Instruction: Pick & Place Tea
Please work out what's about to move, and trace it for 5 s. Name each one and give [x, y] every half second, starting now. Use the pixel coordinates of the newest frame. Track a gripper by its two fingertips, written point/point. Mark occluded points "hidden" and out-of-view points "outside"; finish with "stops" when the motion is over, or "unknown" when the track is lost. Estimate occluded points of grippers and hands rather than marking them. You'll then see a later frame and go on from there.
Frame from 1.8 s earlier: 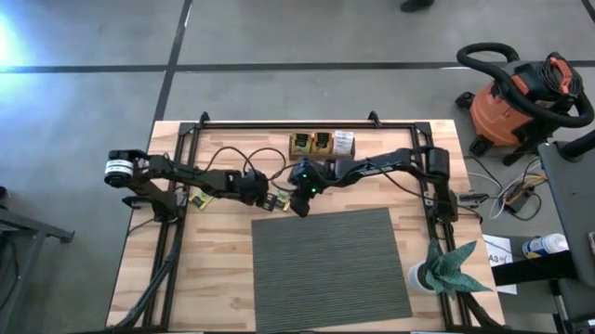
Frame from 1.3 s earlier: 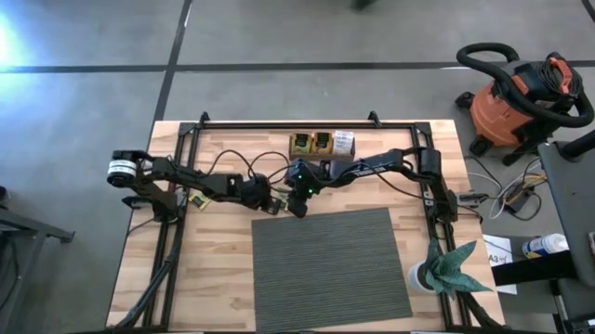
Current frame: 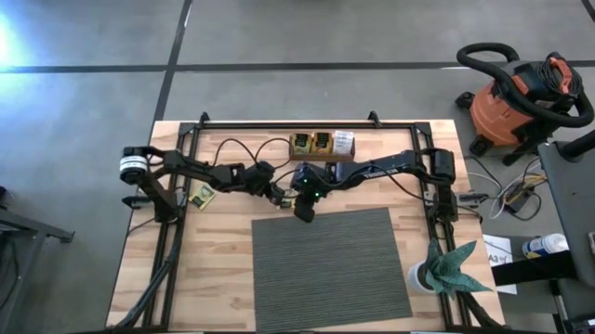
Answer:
green tea packet: [288, 199] [289, 201] [291, 201] [291, 203] [290, 202] [289, 199] [290, 199] [290, 200] [292, 198] [294, 186] [313, 169]
robot's left gripper: [278, 189]/[280, 191] [281, 186]/[284, 188] [281, 195]/[283, 197] [280, 202]/[283, 203] [275, 199]/[278, 199] [278, 197]/[281, 197] [279, 201]/[282, 201] [281, 199]/[284, 199] [284, 203]/[287, 203] [287, 203]/[290, 203] [285, 170]/[288, 171]
robot's right gripper: [294, 205]/[295, 202] [297, 207]/[298, 203] [299, 209]/[300, 205] [303, 214]/[308, 209] [294, 209]/[301, 208] [292, 202]/[298, 201] [297, 201]/[301, 201] [296, 202]/[300, 201] [297, 200]/[297, 200] [301, 187]/[301, 187] [322, 171]/[322, 171]

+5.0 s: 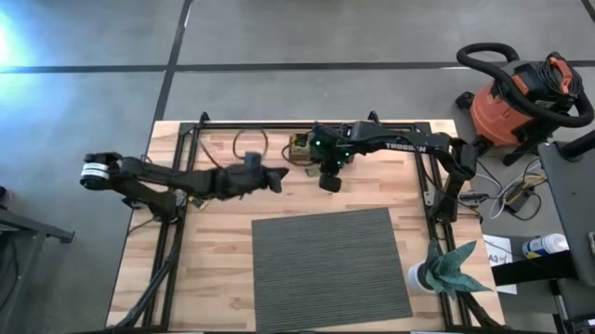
green tea packet: [313, 169] [307, 172] [307, 172] [305, 165] [303, 156] [301, 147] [301, 145] [304, 145] [304, 145] hidden hidden
robot's left gripper: [285, 170]/[288, 171] [299, 168]/[301, 169] [301, 172]/[303, 173] [299, 175]/[301, 176] [289, 180]/[291, 182] [278, 192]/[281, 194] [272, 195]/[275, 196] [272, 195]/[275, 196] [272, 194]/[275, 195] [264, 191]/[267, 193] [244, 190]/[248, 191]
robot's right gripper: [322, 171]/[322, 171] [310, 173]/[310, 173] [310, 172]/[310, 172] [303, 161]/[303, 161] [310, 142]/[310, 142] [299, 141]/[299, 141] [300, 140]/[300, 140] [302, 145]/[302, 145] [300, 146]/[300, 143] [292, 133]/[293, 126] [302, 153]/[302, 150]

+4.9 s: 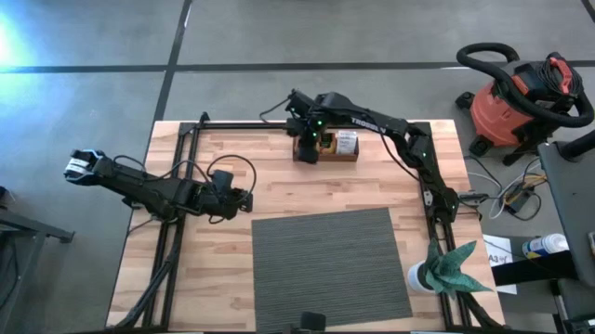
green tea packet: hidden hidden hidden hidden hidden [213, 197] [242, 199] [249, 199] [254, 201] [263, 201] [266, 197]
robot's left gripper: [244, 191]/[248, 192] [244, 190]/[248, 191] [234, 197]/[238, 198] [209, 197]/[212, 197] [210, 197]/[210, 197] [213, 193]/[214, 193] [262, 189]/[262, 189] [237, 191]/[238, 191] [241, 197]/[242, 197] [269, 206]/[269, 206] [265, 186]/[265, 187]
robot's right gripper: [299, 150]/[300, 146] [301, 148]/[302, 147] [292, 145]/[292, 144] [289, 149]/[289, 148] [290, 151]/[290, 150] [290, 151]/[290, 150] [291, 152]/[291, 150] [291, 162]/[291, 161] [289, 178]/[289, 176] [297, 182]/[297, 180] [302, 184]/[302, 182]

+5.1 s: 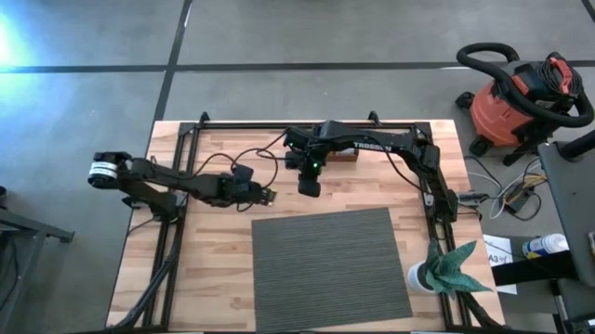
green tea packet: [267, 197] [267, 198] [268, 201] [273, 204] [281, 208] [281, 207] [281, 207] [281, 206] [283, 199] [290, 161] [300, 146]
robot's left gripper: [258, 184]/[259, 184] [258, 194]/[258, 194] [261, 199]/[261, 200] [266, 199]/[266, 199] [281, 207]/[281, 207] [275, 206]/[276, 206] [279, 204]/[279, 204] [283, 204]/[283, 204] [284, 207]/[284, 207] [282, 184]/[282, 184] [278, 177]/[278, 177]
robot's right gripper: [301, 187]/[301, 185] [294, 205]/[295, 202] [284, 200]/[288, 197] [284, 200]/[289, 198] [284, 204]/[289, 202] [292, 208]/[297, 205] [291, 209]/[295, 206] [288, 208]/[291, 206] [288, 206]/[288, 206] [302, 167]/[302, 167] [307, 142]/[307, 142]

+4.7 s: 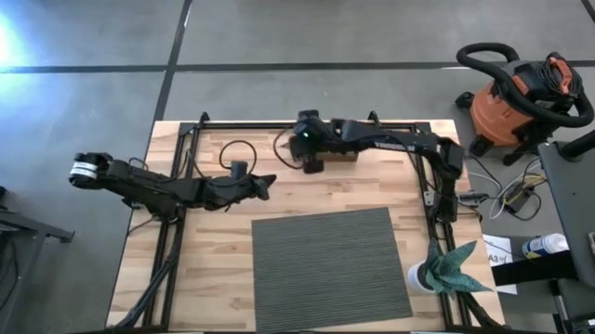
green tea packet: [293, 147] [302, 146] hidden hidden hidden hidden hidden [306, 145] stops
robot's left gripper: [276, 176]/[277, 176] [278, 179]/[278, 179] [278, 179]/[278, 179] [278, 180]/[279, 180] [279, 181]/[279, 181] [279, 182]/[280, 182] [278, 179]/[278, 179] [272, 164]/[272, 164] [273, 162]/[273, 162] [268, 168]/[268, 168] [268, 168]/[268, 169]
robot's right gripper: [298, 143]/[298, 143] [305, 144]/[305, 144] [310, 146]/[310, 146] [309, 147]/[309, 147] [307, 149]/[306, 145] [300, 151]/[298, 146] [292, 151]/[292, 147] [321, 161]/[322, 159] [357, 162]/[358, 161] [375, 174]/[376, 173] [374, 177]/[375, 176]

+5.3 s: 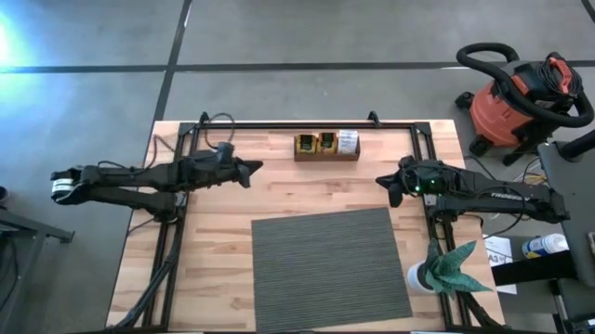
robot's left gripper: [264, 164]/[264, 164] [244, 162]/[244, 162] [240, 173]/[240, 174] [239, 180]/[239, 180] [234, 174]/[234, 174] [234, 174]/[234, 174] [234, 175]/[234, 175] [236, 183]/[236, 183] [237, 191]/[237, 191] [238, 197]/[238, 198] [237, 202]/[237, 202]
robot's right gripper: [376, 180]/[376, 179] [376, 203]/[377, 201] [379, 205]/[379, 204] [381, 208]/[381, 207] [380, 210]/[380, 209] [378, 201]/[378, 199] [378, 196]/[377, 195] stops

